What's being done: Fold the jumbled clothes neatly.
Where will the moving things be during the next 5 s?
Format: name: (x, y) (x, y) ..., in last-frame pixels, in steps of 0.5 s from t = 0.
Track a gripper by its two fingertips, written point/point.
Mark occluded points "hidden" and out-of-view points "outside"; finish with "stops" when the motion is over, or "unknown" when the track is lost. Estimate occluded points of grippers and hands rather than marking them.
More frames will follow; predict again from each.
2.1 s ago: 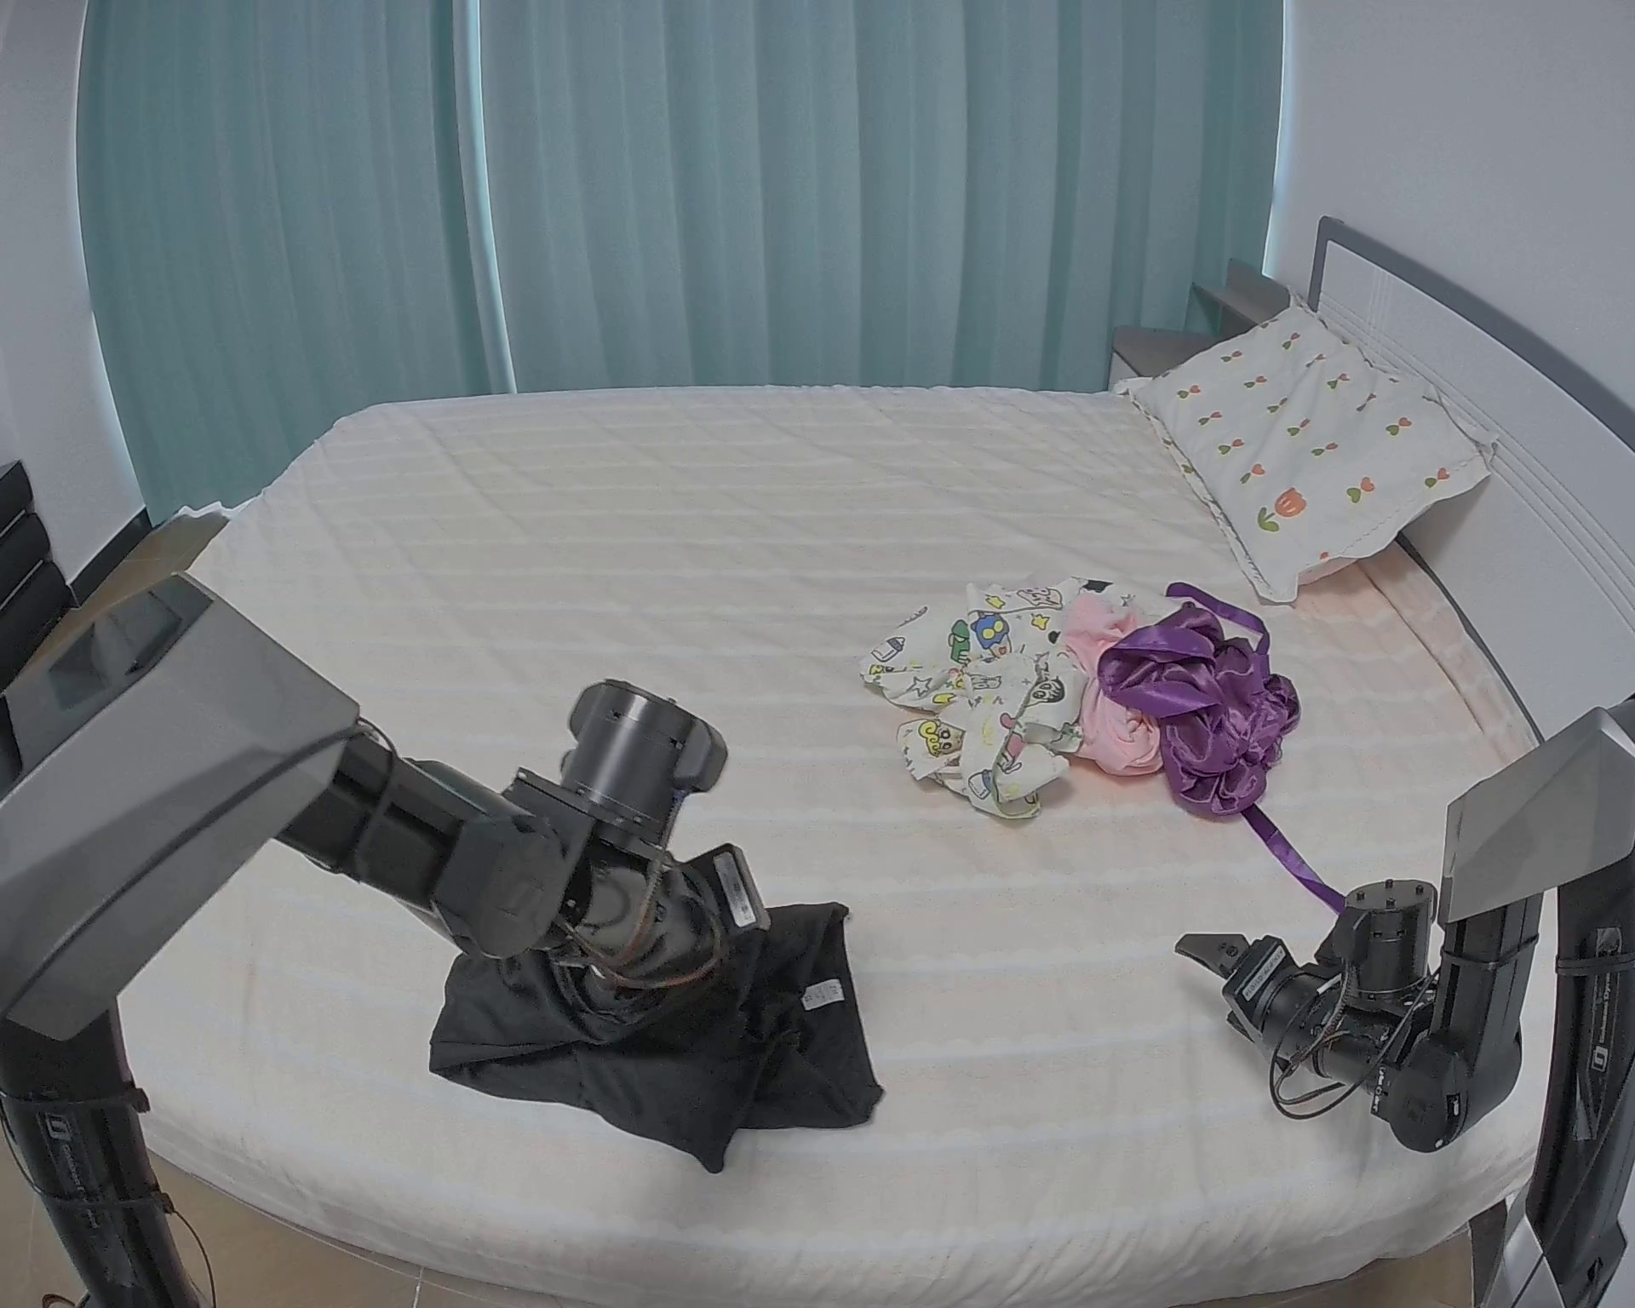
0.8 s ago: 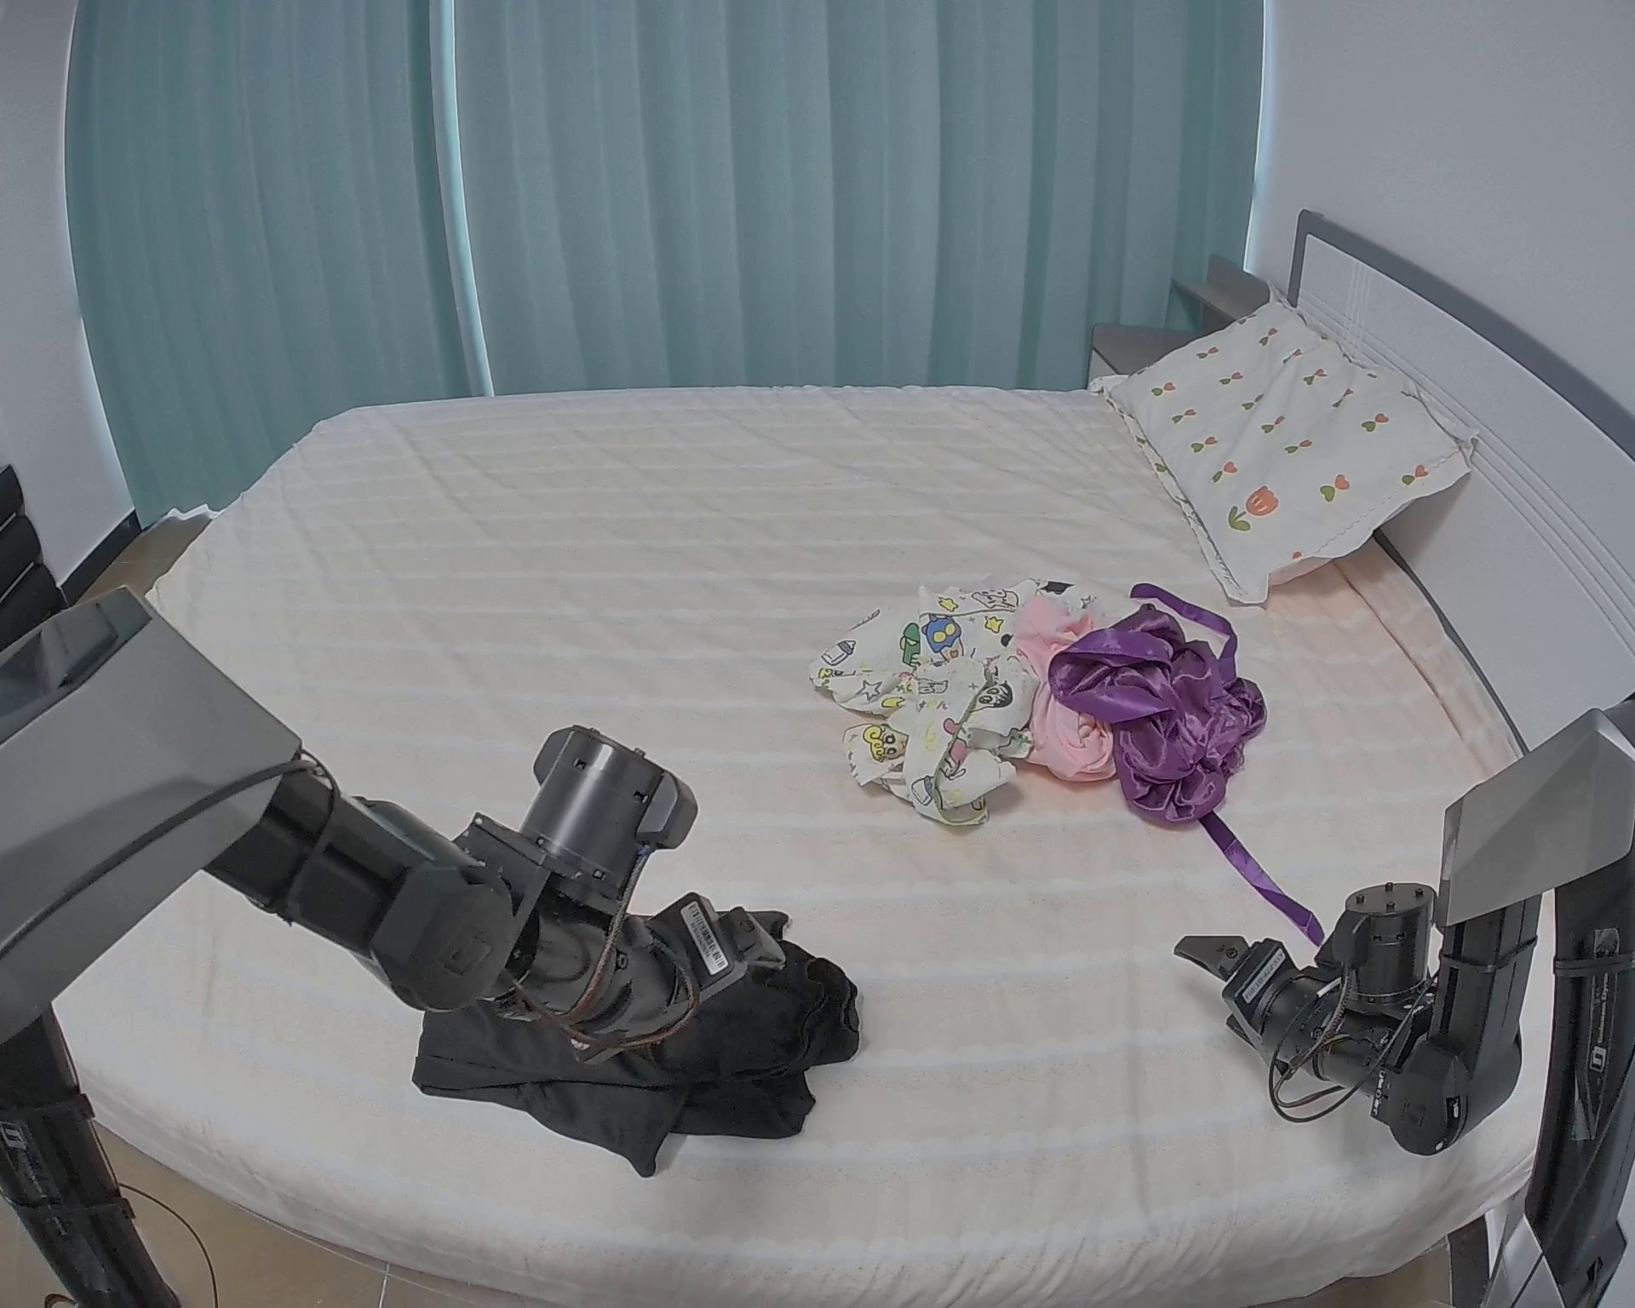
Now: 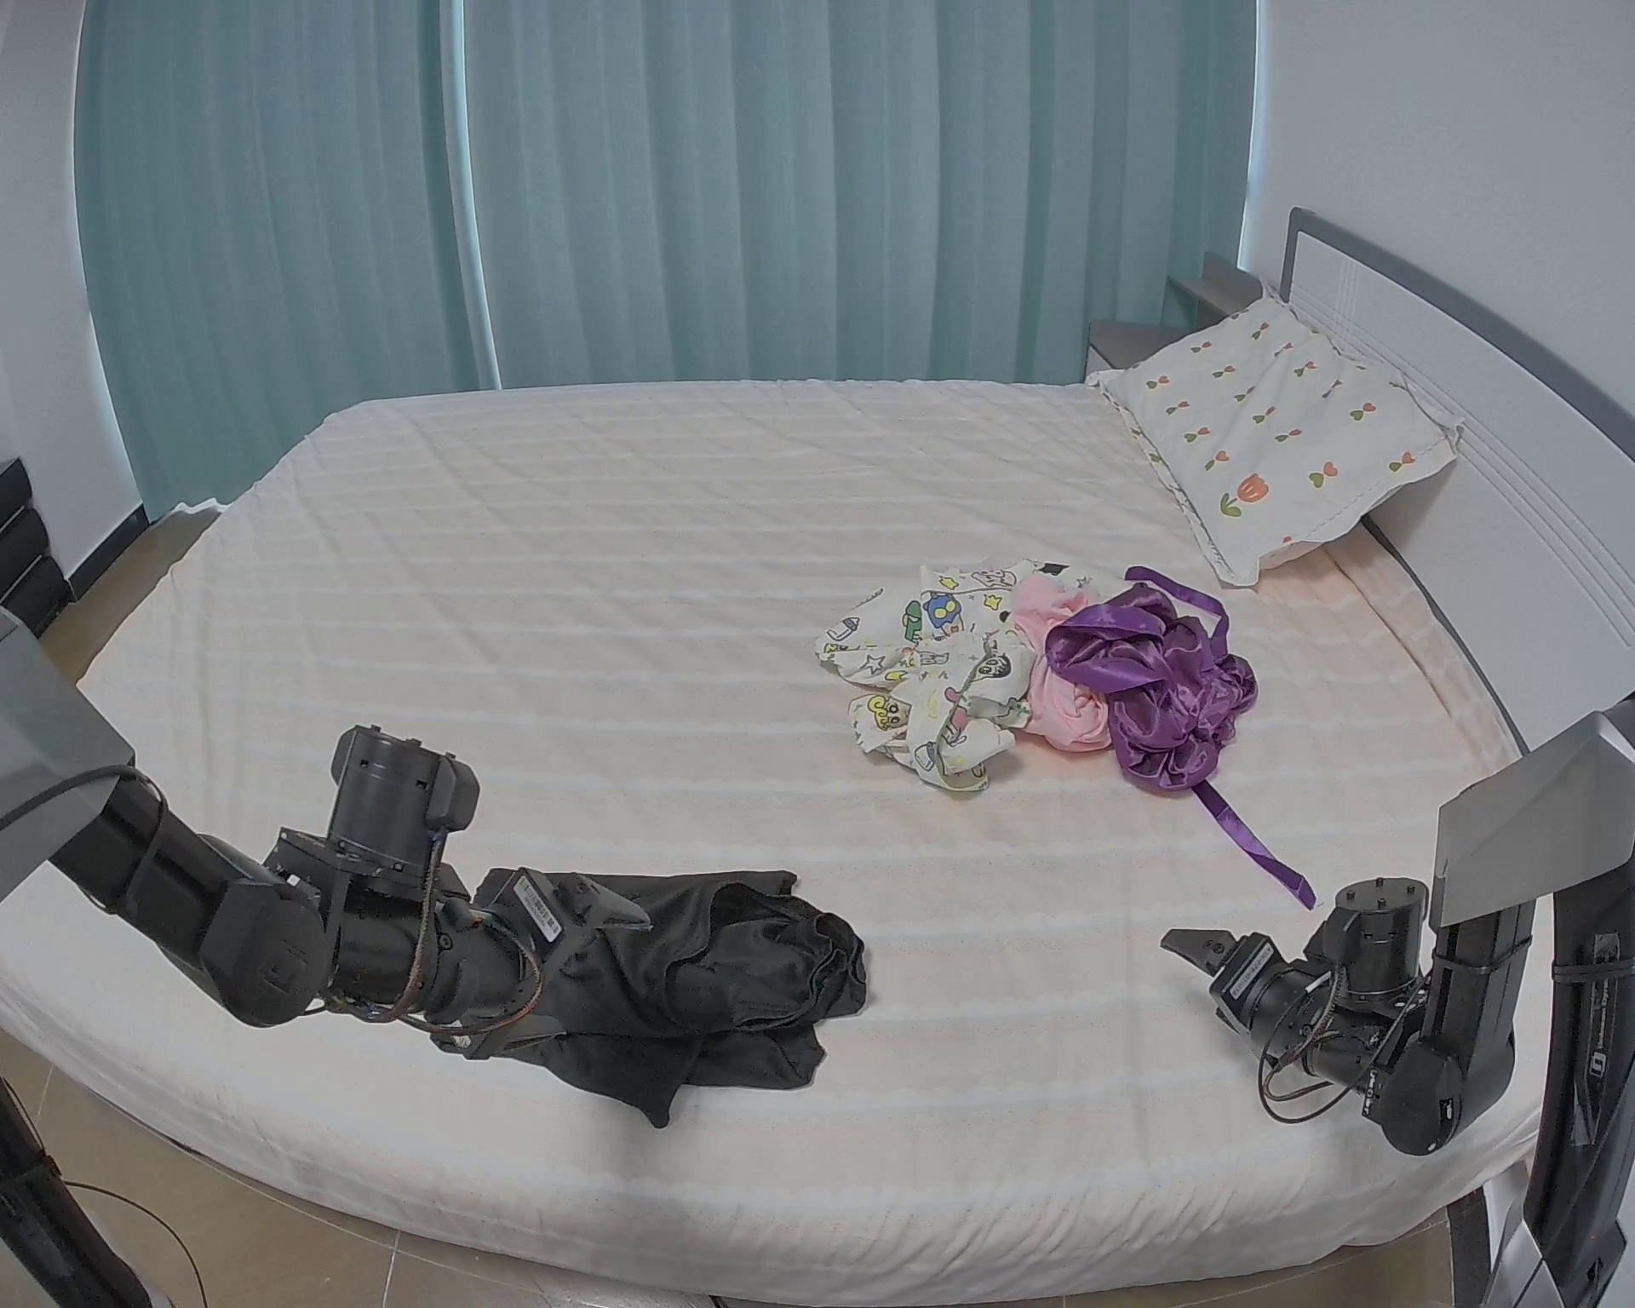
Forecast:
black pants: (651, 986) (754, 985) (856, 984) (940, 986) (948, 996) (951, 996) (957, 996) stops
robot's left gripper: (561, 1024)/(644, 923) (533, 1051)/(608, 949) (522, 1041)/(589, 937) (522, 1046)/(587, 942) stops
robot's right gripper: (1169, 937)/(1221, 1007) (1059, 939)/(1132, 982) (942, 944)/(1031, 968) (927, 955)/(1019, 965) (950, 962)/(1041, 971) (1030, 983)/(1035, 983) (1109, 1026)/(1113, 1026) (1147, 1058)/(1152, 1058) (1123, 1008)/(1207, 1010) (1092, 920)/(1168, 950) (1113, 900)/(1121, 904)

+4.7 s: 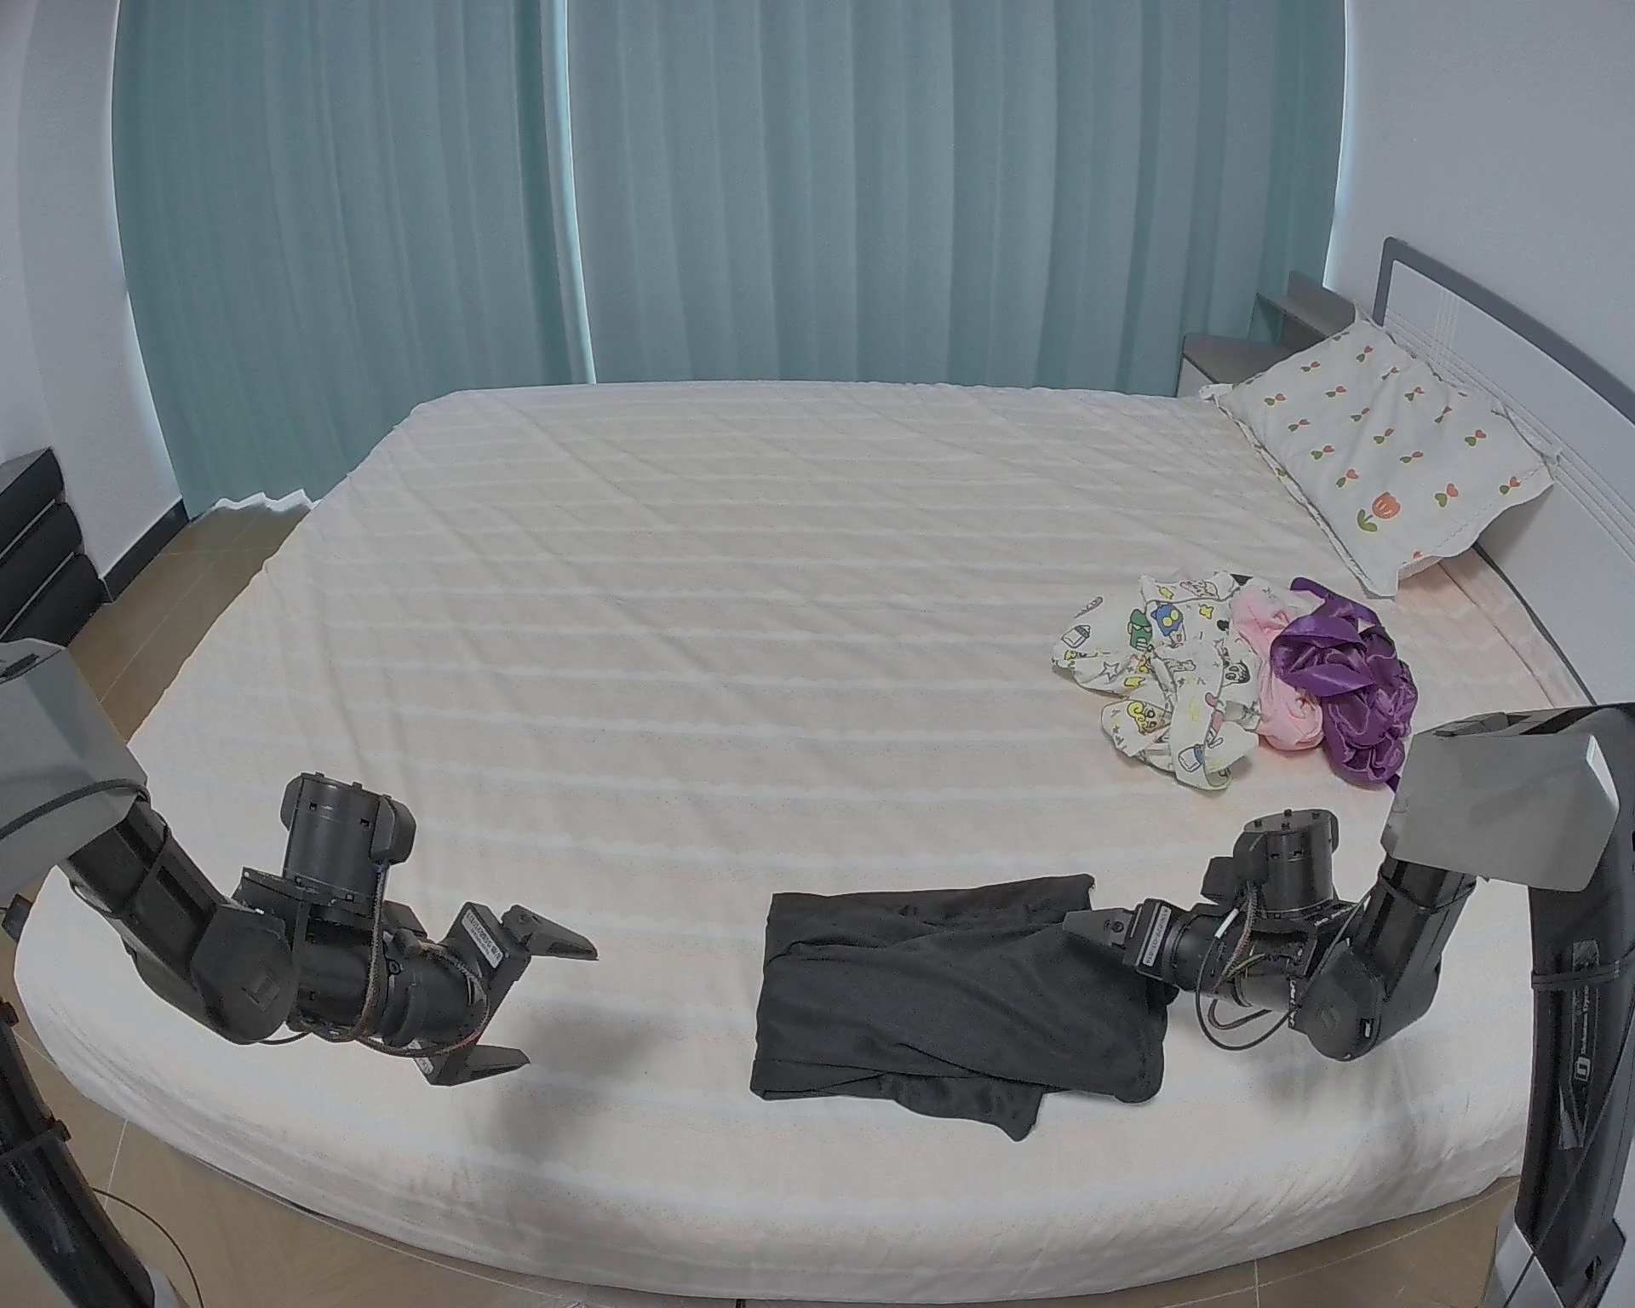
robot's right gripper: (1071, 918)/(1147, 948) (1130, 873)/(1133, 875) (1138, 840)/(1142, 843) (1120, 824)/(1181, 880) (1118, 949)/(1188, 986) (1088, 1051)/(1169, 1042) (1069, 1074)/(1153, 1039) (1145, 1080)/(1150, 1077) (1189, 1101)/(1193, 1098) (1144, 1076)/(1220, 1050) (1111, 894)/(1182, 915)

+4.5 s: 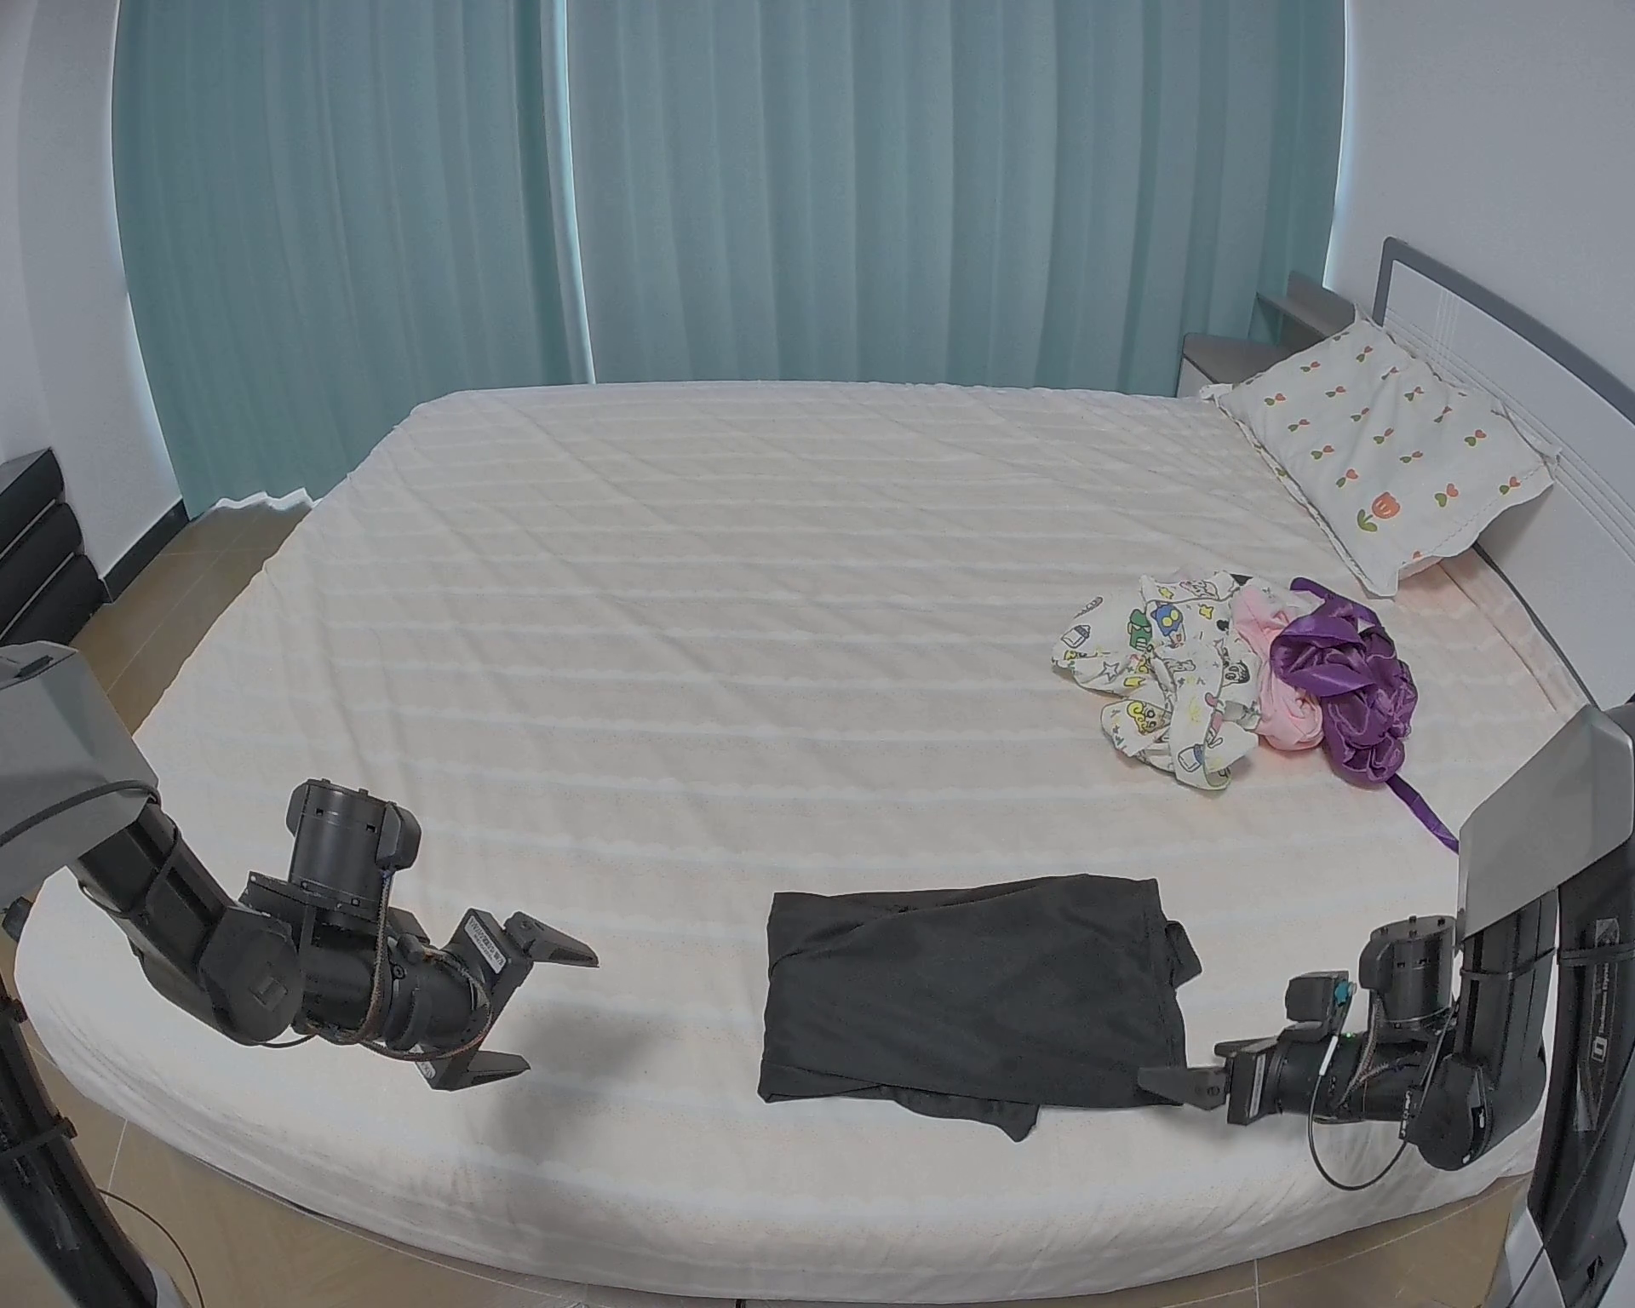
black pants: (978, 999) (978, 997) (978, 995) (978, 994) (978, 996) (968, 997) (925, 1004) (912, 1032) (899, 1059) (894, 1070) (892, 1070)
robot's left gripper: (525, 1061)/(592, 960) (525, 1061)/(592, 960) (526, 1062)/(593, 961) (526, 1061)/(593, 960) (526, 1059)/(593, 958) (559, 1051)/(631, 951) (604, 1021)/(686, 928) (614, 1027)/(704, 946) (643, 1055)/(755, 1019) (666, 1048)/(780, 1028) (716, 1053)/(732, 1050)
robot's right gripper: (1144, 1076)/(1220, 1050) (1111, 894)/(1182, 915) (1094, 870)/(1150, 895) (1149, 854)/(1152, 856) (1135, 842)/(1193, 887) (1192, 840)/(1238, 913) (1190, 875)/(1233, 948) stops

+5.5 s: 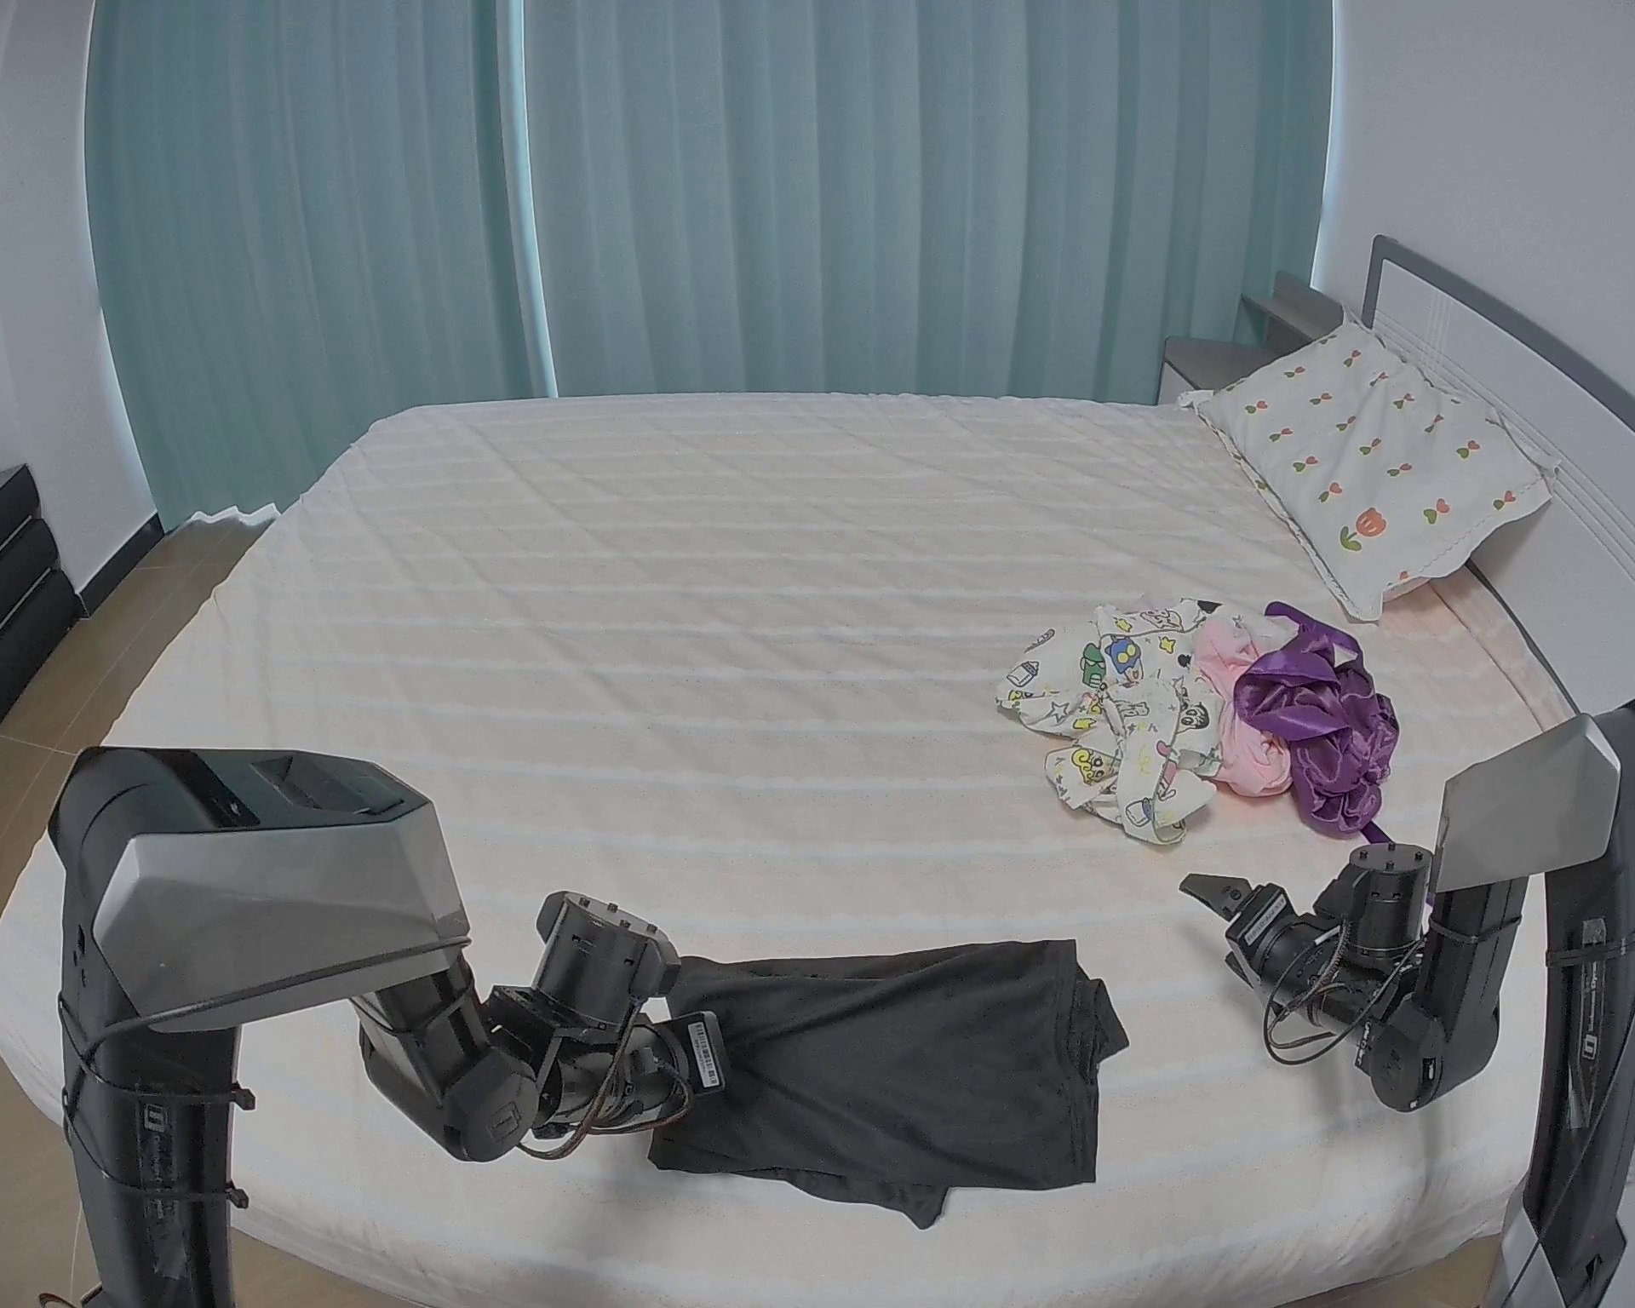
black pants: (881, 1070) (856, 1071) (830, 1072) (805, 1073) (807, 1086) (807, 1084) (807, 1040) (807, 1025) stops
robot's left gripper: (701, 1057)/(711, 1054) (652, 1046)/(662, 1043) (620, 1035)/(630, 1032) (601, 1040)/(611, 1036) (559, 1063)/(647, 1017) (521, 1074)/(605, 1009) (529, 1095)/(612, 1031) stops
robot's right gripper: (1189, 881)/(1231, 954) (1187, 887)/(1230, 959) (1187, 888)/(1229, 961) (1182, 892)/(1225, 965) (1176, 896)/(1220, 968) (1113, 904)/(1166, 970) (990, 1028)/(1070, 1045) (924, 1093)/(1013, 1091) (936, 1098)/(962, 1096) (985, 1116)/(991, 1115) (962, 1102)/(1054, 1085)

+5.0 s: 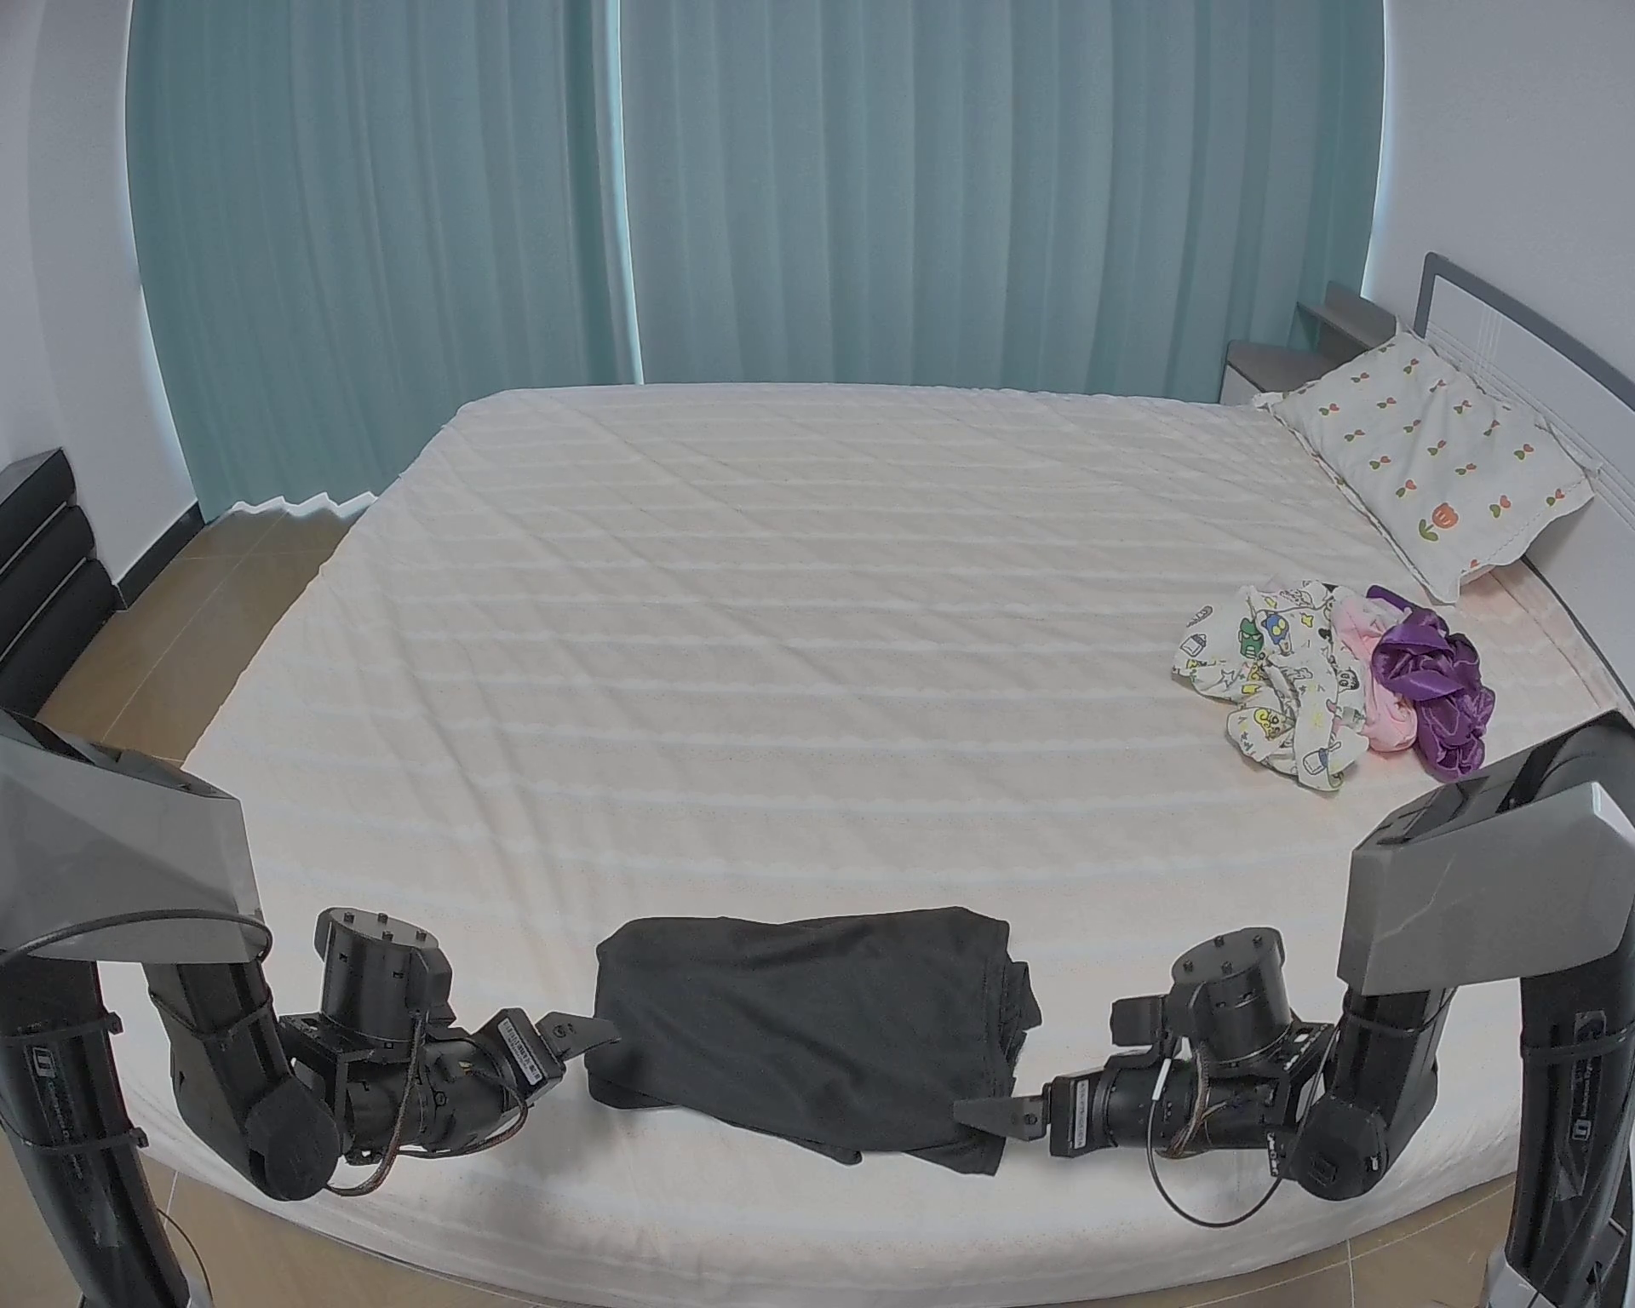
robot's left gripper: (528, 1097)/(611, 1032) (529, 1095)/(611, 1028) (531, 1091)/(611, 1023) (529, 1090)/(609, 1021) (527, 1069)/(604, 996) (551, 955)/(623, 873) (641, 962)/(730, 896) (618, 958)/(705, 893) (547, 882)/(636, 801) (352, 817)/(441, 729) (111, 851)/(186, 782)
robot's right gripper: (962, 1102)/(1054, 1085) (966, 917)/(1052, 933) (937, 887)/(1024, 913) (972, 918)/(978, 920) (998, 903)/(1003, 904) (959, 876)/(1047, 912) (973, 868)/(1060, 907) (987, 858)/(1072, 900) (1067, 813)/(1156, 864) (1291, 747)/(1372, 793) (1503, 874)/(1565, 879)

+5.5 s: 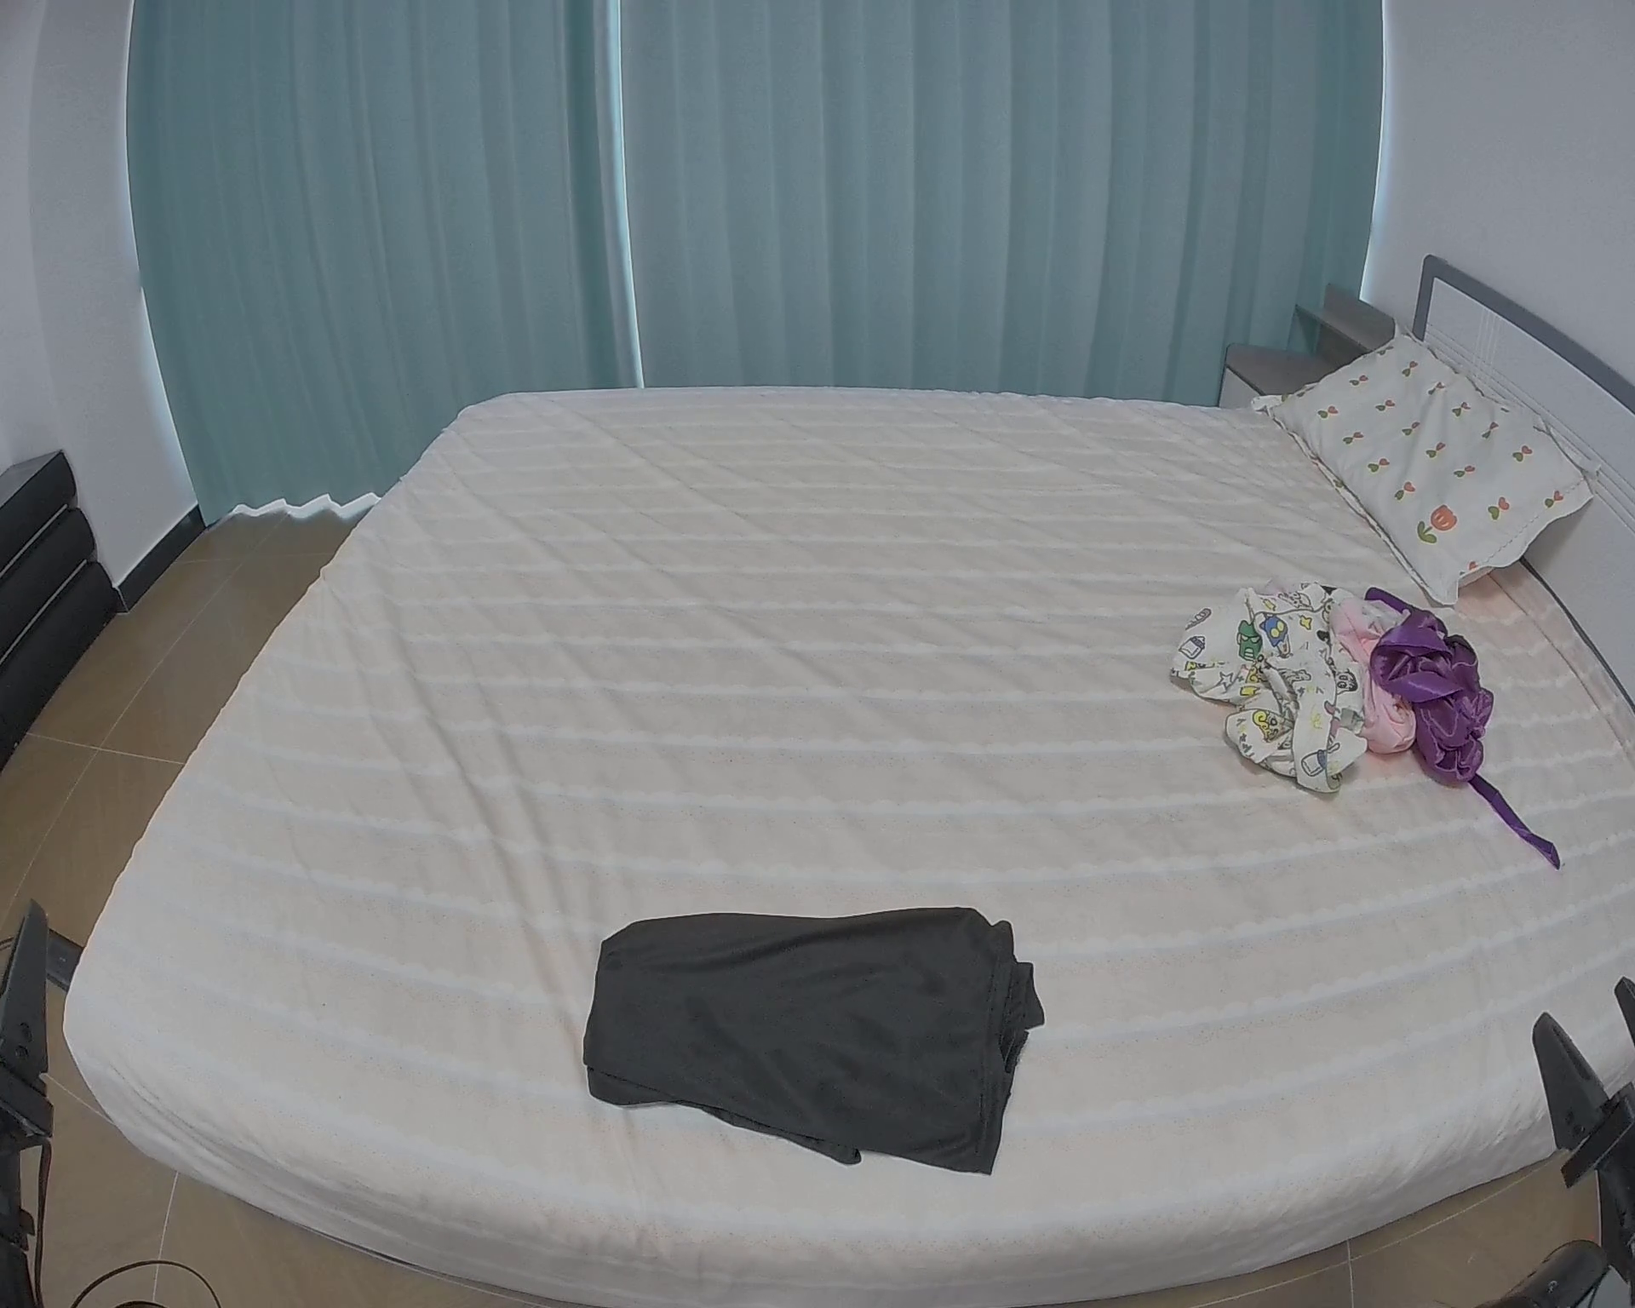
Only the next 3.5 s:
robot's left gripper: outside/(39, 909) outside outside/(30, 1021) (46, 1068)/(158, 1122) (90, 1093)/(208, 1165) stops
robot's right gripper: (1546, 1013)/(1620, 983) (1529, 1104)/(1620, 1042) (1549, 1090)/outside (1541, 1101)/(1630, 1022) (1538, 1099)/(1630, 1029) (1531, 1107)/(1620, 1047) stops

